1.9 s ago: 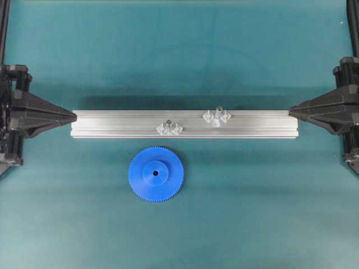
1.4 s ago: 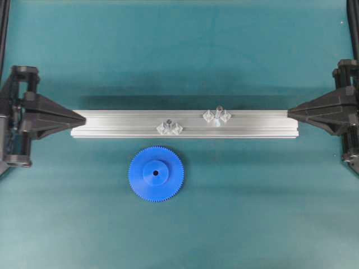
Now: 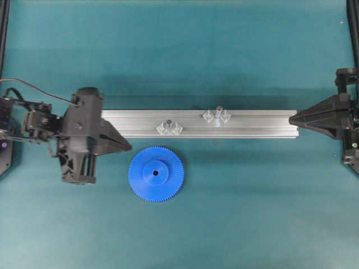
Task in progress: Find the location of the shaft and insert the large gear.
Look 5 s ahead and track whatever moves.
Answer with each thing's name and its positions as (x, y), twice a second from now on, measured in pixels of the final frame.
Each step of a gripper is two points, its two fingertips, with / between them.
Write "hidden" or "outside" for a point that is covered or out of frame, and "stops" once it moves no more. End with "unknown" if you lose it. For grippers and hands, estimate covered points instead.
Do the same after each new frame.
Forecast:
left gripper: (132, 149)/(132, 146) (144, 157)/(144, 154) (147, 161)/(147, 158) (150, 164)/(150, 161) (152, 167)/(152, 164) (153, 170)/(154, 166) (154, 171)/(154, 167) (153, 178)/(155, 161) (152, 188)/(157, 153) stops

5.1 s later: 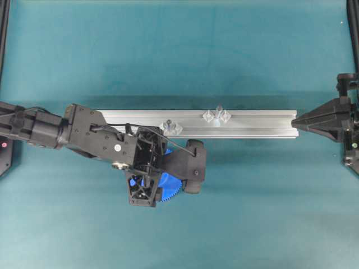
large blue gear: (156, 174) (156, 174) (156, 174) (156, 174) (156, 174) (156, 174) (159, 172) (170, 165) (181, 150) (192, 133) (211, 121)
left gripper: (154, 189)/(159, 156) (154, 190)/(159, 156) (154, 190)/(159, 157) (154, 187)/(158, 160) (154, 186)/(158, 161) (154, 186)/(158, 161) (157, 185)/(160, 160) (168, 177)/(173, 153) (178, 162)/(184, 137) (189, 146)/(196, 121) (207, 134)/(214, 109)

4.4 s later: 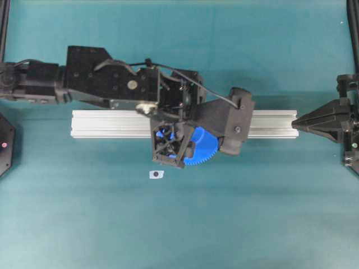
large blue gear: (189, 136) (207, 124) (219, 115) (222, 111) (220, 109) (220, 106) stops
left gripper: (186, 148)/(192, 123) (204, 136)/(211, 111) (216, 127)/(223, 102) (218, 124)/(225, 99) (217, 122)/(223, 97) (217, 119)/(223, 94) (217, 118)/(223, 93) stops

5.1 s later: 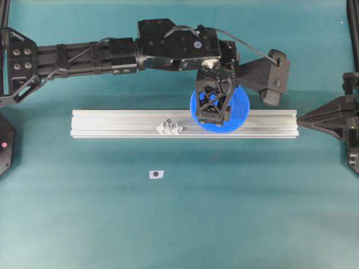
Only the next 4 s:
large blue gear: (220, 104) (220, 106) (219, 109) (218, 112) stops
left gripper: (218, 115)/(222, 91) (218, 118)/(222, 94) (217, 120)/(221, 96) (217, 123)/(220, 98) (218, 124)/(220, 99) (220, 124)/(222, 98) stops

